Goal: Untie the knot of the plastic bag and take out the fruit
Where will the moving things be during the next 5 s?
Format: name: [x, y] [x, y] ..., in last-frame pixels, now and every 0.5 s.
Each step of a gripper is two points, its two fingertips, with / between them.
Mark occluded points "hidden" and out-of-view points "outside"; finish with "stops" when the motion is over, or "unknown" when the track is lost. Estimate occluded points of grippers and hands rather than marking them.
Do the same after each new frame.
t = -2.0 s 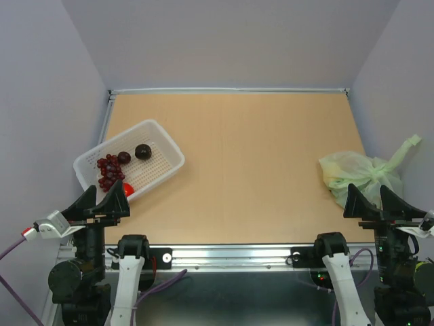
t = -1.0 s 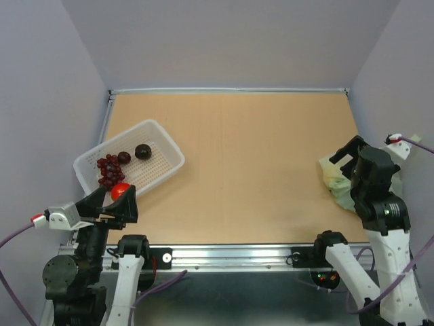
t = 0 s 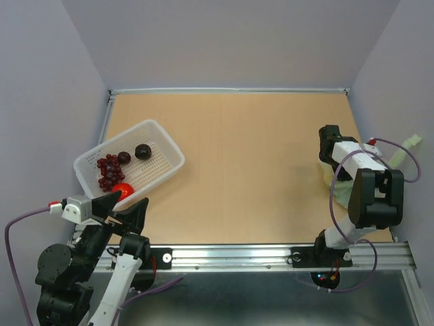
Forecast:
light green plastic bag: [361, 179] [325, 163] [240, 158] [219, 157] [220, 157] [222, 160] [216, 180] stops
red fruit with green leaves: hidden hidden hidden hidden [235, 131] [235, 132] hidden hidden hidden [234, 153] hidden
robot's left gripper: [122, 188]/[148, 194] [139, 169]/[157, 169] [161, 167]/[177, 163] [181, 163]/[196, 157] [209, 154]/[226, 148] [220, 165]/[220, 165] [212, 185]/[212, 185] [213, 185]/[213, 185] [208, 187]/[208, 187] [200, 192]/[200, 192] [204, 193]/[204, 193]
robot's right gripper: [348, 171]/[351, 179] [314, 156]/[314, 156] [225, 174]/[225, 174] [221, 151]/[243, 146] [248, 145]/[271, 145] [246, 150]/[268, 149] [222, 174]/[238, 166] [216, 175]/[223, 169] [234, 164]/[234, 164] [274, 152]/[274, 152] [224, 183]/[235, 164]

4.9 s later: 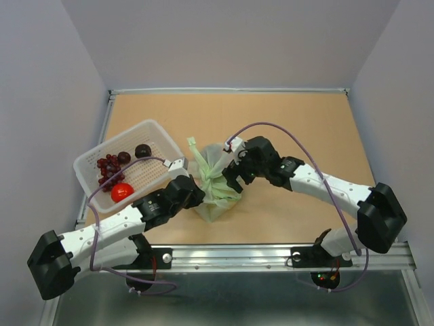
light green plastic bag: [216, 179] [216, 179] [235, 165] [242, 167] [242, 173] [241, 176] [242, 176] [243, 177] [243, 163] [246, 146] [256, 152]
yellow lemon: hidden hidden [232, 177] [221, 183] [217, 189] [216, 192] [216, 192] [218, 193] [218, 192] [237, 177] [248, 181]
robot's left gripper: [203, 193]/[203, 193] [205, 193]/[205, 193] [192, 168]/[192, 168] [197, 147]/[198, 146] [210, 151]/[227, 151] [218, 159]/[237, 160] [223, 163]/[241, 160] [225, 163]/[240, 155] [211, 148]/[211, 148] [187, 131]/[187, 131] [213, 173]/[213, 173]
robot's right gripper: [228, 182]/[240, 165] [218, 172]/[222, 162] [275, 136]/[275, 136] [282, 155]/[285, 156] [270, 148]/[287, 143] [253, 158]/[258, 154] [258, 157]/[258, 157] [256, 161]/[256, 161] [273, 149]/[273, 149] [312, 123]/[312, 123] [276, 133]/[297, 126]

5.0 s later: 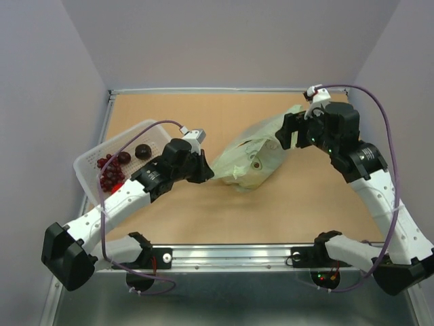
light green plastic bag: [256, 152] [258, 154] [259, 154] [261, 154] [261, 153] [260, 151] [256, 154] [253, 152] [251, 154] [250, 160] [252, 160]
yellow lemon: [248, 181] [252, 182] [252, 183] [252, 183] [253, 183] [254, 183] [254, 183] [255, 183] [257, 184] [263, 186] [264, 186]
red fruit with green leaves: hidden hidden hidden hidden hidden [274, 133] [273, 136] [273, 136] [273, 137] hidden [269, 156]
dark grape bunch: hidden hidden hidden hidden hidden [253, 141] [254, 143] [252, 142] [252, 144] hidden [244, 149]
robot's left gripper: [213, 173]/[213, 173] [223, 165]/[223, 165] [226, 182]/[226, 182] [218, 155]/[238, 163] [244, 147]/[260, 161] [228, 127]/[239, 130] [231, 142]/[231, 142] [231, 135]/[231, 135] [211, 131]/[211, 131] [200, 136]/[202, 136] [206, 129]/[226, 134]
robot's right gripper: [276, 132]/[297, 126] [260, 144]/[278, 145] [270, 164]/[271, 164] [273, 166]/[273, 166] [273, 166]/[273, 166] [277, 173]/[277, 173] [267, 162]/[284, 165] [256, 150]/[272, 155] [278, 162]/[278, 162] [291, 179]/[292, 180] [278, 146]/[297, 145]

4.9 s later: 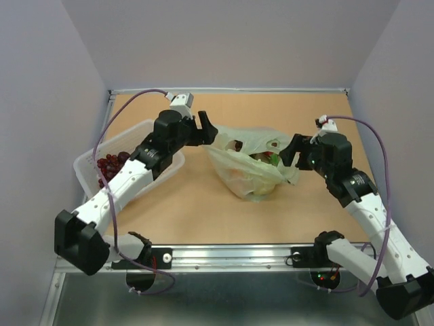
light green plastic bag: [252, 160] [252, 161] [255, 161] [256, 161] [256, 164] [256, 165] [255, 166] [254, 170] [253, 173] [250, 173] [249, 173]
red fruit with green leaves: [269, 156] [269, 156] [268, 154] [268, 153] hidden [267, 144] [267, 145] [269, 151] [269, 154] stops
dark grape bunch: [244, 149] hidden hidden [248, 154] [250, 155] [249, 155] [250, 156] [254, 156] [254, 156] [254, 156] hidden
robot's left gripper: [198, 130]/[217, 131] [234, 145]/[250, 164] [249, 157]/[256, 178] [256, 195]/[256, 196] [245, 220]/[248, 225] [252, 191]/[268, 208] [236, 182]/[252, 189] [226, 180]/[242, 183] [235, 175]/[252, 179] [235, 181]/[255, 183] [233, 182]/[252, 183]
robot's right gripper: [280, 152]/[298, 153] [261, 143]/[278, 130] [254, 146]/[264, 136] [262, 134]/[262, 134] [272, 124]/[278, 124] [270, 122]/[288, 123] [259, 167]/[270, 169] [279, 185]/[279, 185] [280, 194]/[280, 194] [278, 195]/[278, 195] [277, 196]/[277, 196]

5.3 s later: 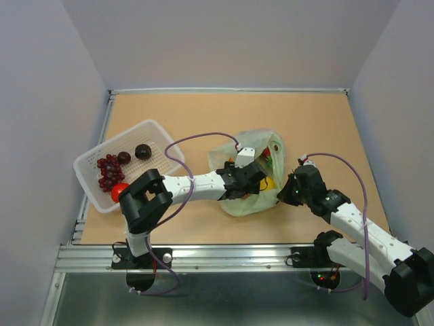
peach: [243, 188] [255, 153] [144, 147] [136, 164] stops
robot's left gripper: [234, 182]/[253, 185] [241, 149]/[262, 155] [132, 145]/[151, 135] [116, 166]/[135, 152] [160, 155]/[182, 149] [235, 169]/[255, 172] [249, 167]/[269, 171] [249, 169]/[265, 174] [253, 162]/[270, 167] [201, 143]/[219, 142] [135, 154]/[152, 147]

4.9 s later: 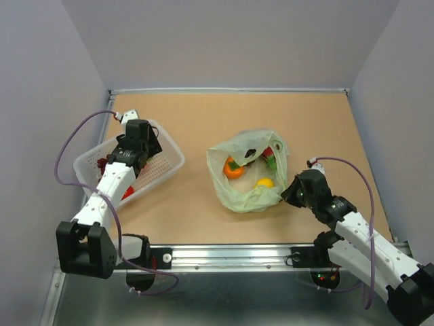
round green fruit: hidden [163, 161] hidden [160, 171] stops
orange persimmon: [234, 168] [234, 168] [234, 168] hidden hidden hidden [233, 166] [233, 167] hidden hidden [149, 152]
robot's left gripper: [138, 153]/[155, 146] [133, 154]/[155, 146] [189, 154]/[212, 155] [230, 172]/[253, 178] [224, 166]/[245, 172] [230, 162]/[250, 171] [232, 166]/[246, 174] [234, 166]/[243, 171] [238, 162]/[249, 167] [199, 129]/[213, 130] [141, 149]/[158, 146]

